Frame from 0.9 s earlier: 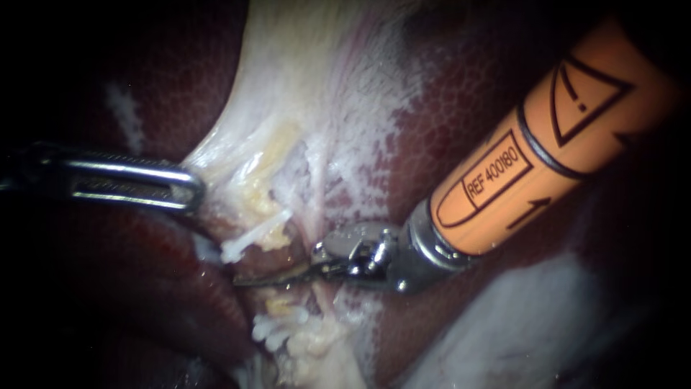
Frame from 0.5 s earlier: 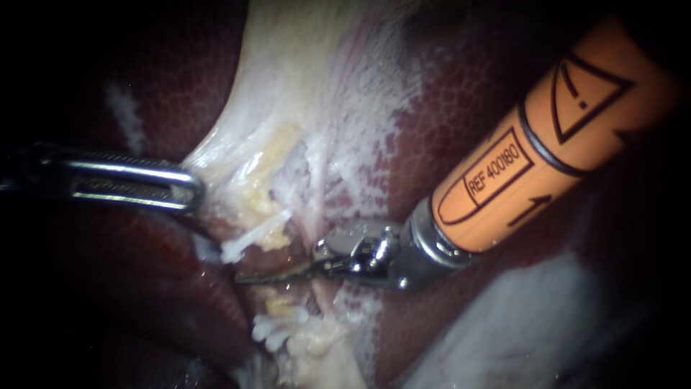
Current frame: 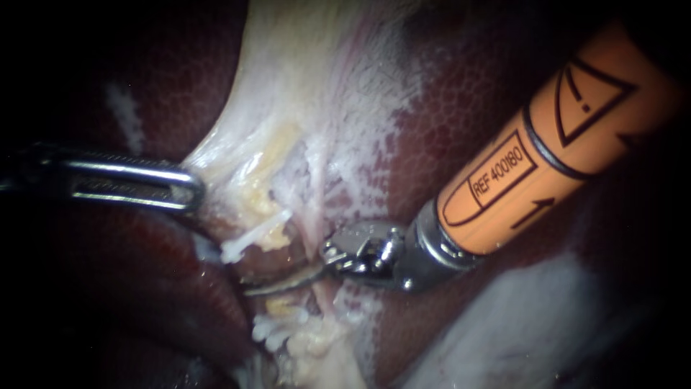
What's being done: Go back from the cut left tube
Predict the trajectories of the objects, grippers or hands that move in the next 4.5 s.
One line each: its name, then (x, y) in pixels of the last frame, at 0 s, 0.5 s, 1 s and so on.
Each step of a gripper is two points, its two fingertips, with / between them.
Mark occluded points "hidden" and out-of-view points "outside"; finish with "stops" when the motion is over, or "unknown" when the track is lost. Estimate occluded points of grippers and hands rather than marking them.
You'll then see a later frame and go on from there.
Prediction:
pale gallbladder with clipped duct: (283, 121) (283, 121) (283, 121) (283, 121) (283, 121) (283, 121) (284, 121) (291, 121) (304, 120) (310, 121)
left gripper: (203, 186)/(199, 206) (203, 186)/(199, 206) (203, 186)/(199, 206) (203, 186)/(199, 206) (203, 186)/(199, 206) (203, 185)/(199, 206) (206, 185)/(201, 206) (224, 189)/(220, 209) (259, 198)/(254, 218) (267, 202)/(261, 221)
right gripper: (240, 284)/(244, 294) (242, 272)/(249, 301) (280, 269)/(292, 301) (342, 243)/(360, 289) (388, 214)/(409, 274) (405, 200)/(418, 268) (412, 193)/(421, 264) (410, 192)/(420, 263) stops

